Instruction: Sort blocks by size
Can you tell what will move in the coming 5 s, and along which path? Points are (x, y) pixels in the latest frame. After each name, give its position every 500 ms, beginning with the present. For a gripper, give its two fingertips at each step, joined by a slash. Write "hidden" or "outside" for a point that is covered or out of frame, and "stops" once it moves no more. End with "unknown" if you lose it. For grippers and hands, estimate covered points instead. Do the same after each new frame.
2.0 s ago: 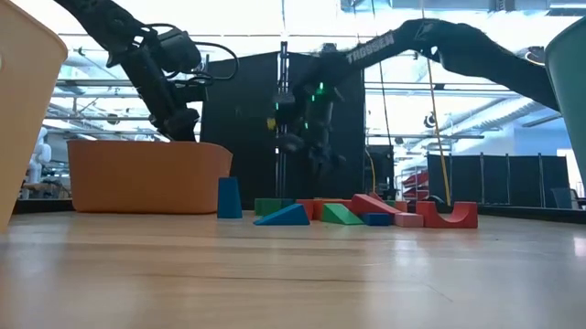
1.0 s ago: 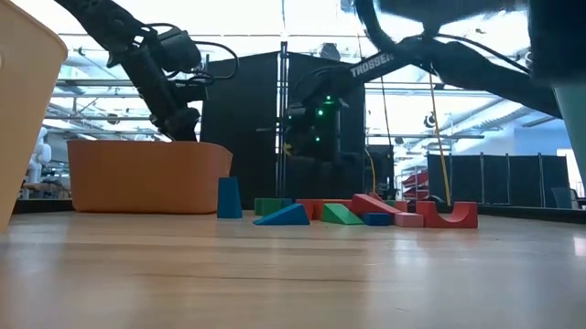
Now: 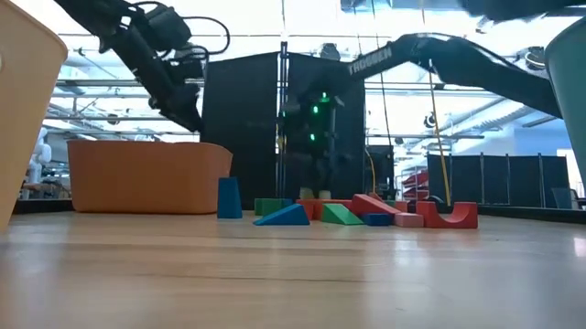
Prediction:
yellow arch block: (315, 196) (291, 162) (268, 128) (244, 94) (243, 85) (243, 81) (242, 84) (240, 86) (237, 88) (239, 93) (234, 101)
robot's left gripper: (195, 131)/(203, 132) (211, 112)/(213, 113) (229, 91)/(223, 94) (242, 78)/(228, 86) (238, 82)/(230, 87) (239, 82)/(229, 88) (242, 77)/(226, 85) (241, 78)/(225, 87) (241, 78)/(226, 86) (238, 80)/(229, 85) (232, 94)/(229, 99)
robot's right gripper: (320, 198)/(321, 197) (294, 146)/(295, 147) (261, 108)/(261, 111) (246, 97)/(246, 99) (243, 83)/(243, 87) (244, 84)/(243, 87) (246, 102)/(245, 105) (242, 99)/(241, 102) (237, 91)/(236, 95) (237, 91)/(236, 97) (278, 128)/(279, 136)

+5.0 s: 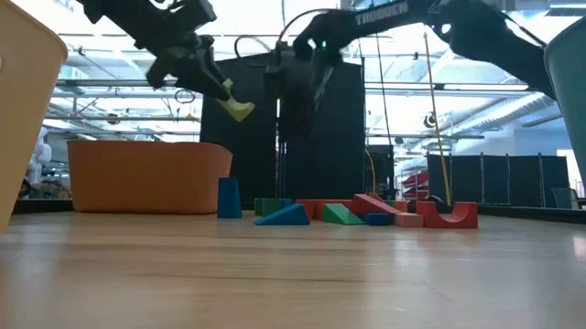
yellow arch block: (234, 101) (213, 125) (195, 139) hidden hidden hidden hidden hidden hidden hidden hidden
blue arch block: (282, 206) (282, 206) (282, 206) (282, 206) (282, 206) (281, 205) (279, 189) (271, 145) (261, 110) (254, 98) (249, 91)
robot's left gripper: (232, 94)/(229, 99) (210, 118)/(209, 122) (193, 131)/(195, 134) (178, 144)/(185, 148) (179, 143)/(187, 147) (182, 141)/(190, 145) (182, 141)/(190, 145) (207, 128)/(209, 134) (231, 105)/(228, 112) (241, 88)/(233, 99) (243, 91)/(232, 104)
robot's right gripper: (278, 128)/(279, 136) (287, 156)/(290, 158) (289, 192)/(288, 191) (288, 195)/(283, 192) (291, 203)/(285, 200) (288, 201)/(286, 200) (288, 192)/(287, 192) (284, 130)/(284, 130) (276, 105)/(276, 105) (267, 90)/(266, 91) (265, 87)/(264, 87)

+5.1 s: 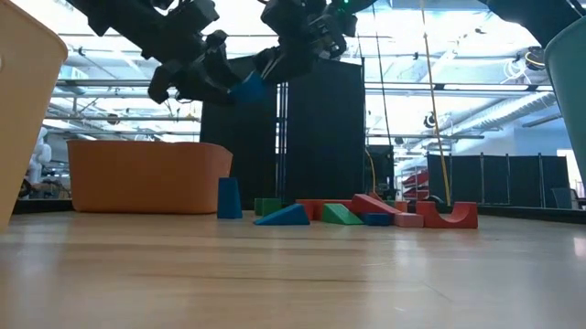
blue arch block: (248, 89) (249, 89) (249, 90) (235, 109) (208, 124) (190, 127) hidden hidden hidden hidden hidden
green arch block: (268, 207) (268, 207) (268, 207) (268, 207) (268, 207) (268, 207) (271, 207) (274, 208) (273, 203) (265, 185) (264, 167)
robot's left gripper: (247, 90)/(236, 104) (246, 91)/(240, 100) (244, 94)/(239, 102) (227, 112)/(226, 119) (197, 123)/(197, 130) (180, 127)/(182, 134) (173, 131)/(177, 138) (173, 128)/(180, 139) (180, 122)/(188, 132) (186, 120)/(190, 130) (190, 118)/(195, 128)
robot's right gripper: (264, 83)/(263, 84) (264, 82)/(263, 83) (261, 81)/(258, 84) (270, 103)/(269, 107) (266, 158)/(270, 160) (274, 181)/(280, 182) (272, 195)/(280, 195) (271, 203)/(280, 203) (272, 213)/(275, 212) (265, 189)/(267, 189) (257, 165)/(259, 165)

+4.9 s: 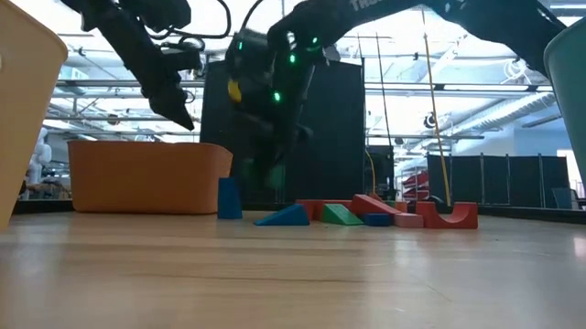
green arch block: (263, 174) (266, 149) (277, 128) (300, 111) (322, 94) (323, 98) (320, 105) (321, 106) (322, 106) (290, 113) (257, 120)
robot's left gripper: (188, 118)/(193, 129) (194, 117)/(199, 126) (197, 115)/(202, 123) (246, 81)/(244, 82) (291, 68)/(285, 79) (307, 79)/(299, 93) (314, 76)/(301, 97) (324, 85)/(312, 104) (321, 93)/(313, 103) (302, 97)/(298, 104) (261, 98)/(261, 103)
robot's right gripper: (263, 180)/(264, 180) (254, 155)/(255, 156) (277, 123)/(277, 124) (300, 101)/(300, 102) (309, 96)/(308, 98) (309, 100)/(308, 102) (304, 114)/(303, 116) (304, 107)/(303, 109) (306, 108)/(304, 111) (297, 118)/(296, 122) (314, 113)/(317, 116)

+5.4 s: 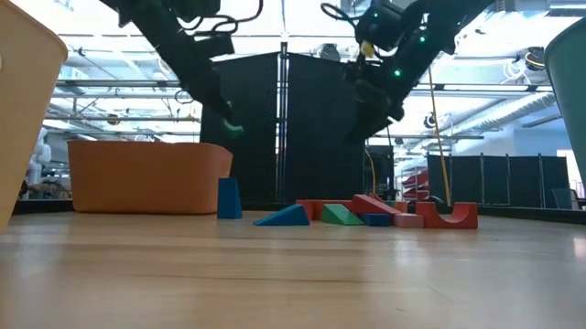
robot's left gripper: (227, 113)/(229, 117) (193, 137)/(197, 141) (184, 144)/(189, 146) (180, 145)/(187, 149) (179, 143)/(185, 148) (181, 129)/(189, 132) (179, 126)/(186, 129) (179, 126)/(187, 129) (184, 125)/(191, 126) stops
robot's right gripper: (348, 143)/(352, 143) (379, 162)/(385, 161) (402, 178)/(407, 176) (386, 193)/(392, 191) (388, 191)/(396, 188) (355, 183)/(363, 180) (374, 202)/(375, 201) (379, 193)/(379, 193) (390, 197)/(390, 197) (368, 202)/(368, 202) (354, 183)/(354, 183)

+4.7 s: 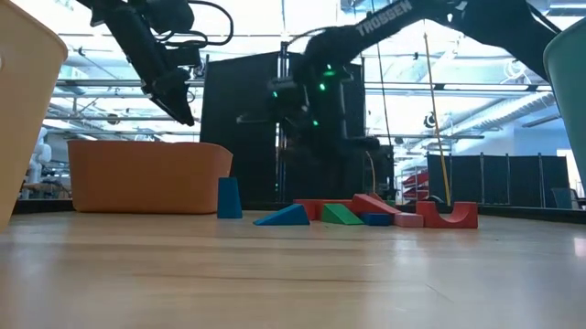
orange arch block: hidden hidden hidden hidden hidden (319, 126) (300, 106) (277, 82) (259, 65) (258, 77) (229, 98)
robot's left gripper: (185, 124)/(192, 126) (185, 124)/(191, 126) (184, 125)/(191, 127) (185, 124)/(191, 126) (191, 121)/(194, 125) (223, 100)/(220, 101) (243, 68)/(229, 66) (261, 54)/(237, 60) (273, 61)/(253, 67) (268, 73)/(258, 77) (232, 105)/(228, 108)
robot's right gripper: (340, 197)/(340, 197) (358, 184)/(363, 181) (360, 207)/(375, 199) (359, 211)/(366, 209) (354, 201)/(356, 200) (331, 138)/(332, 138) (301, 102)/(301, 104) (275, 55)/(275, 59) (272, 53)/(272, 57) (274, 55)/(273, 65) (334, 137)/(338, 136)

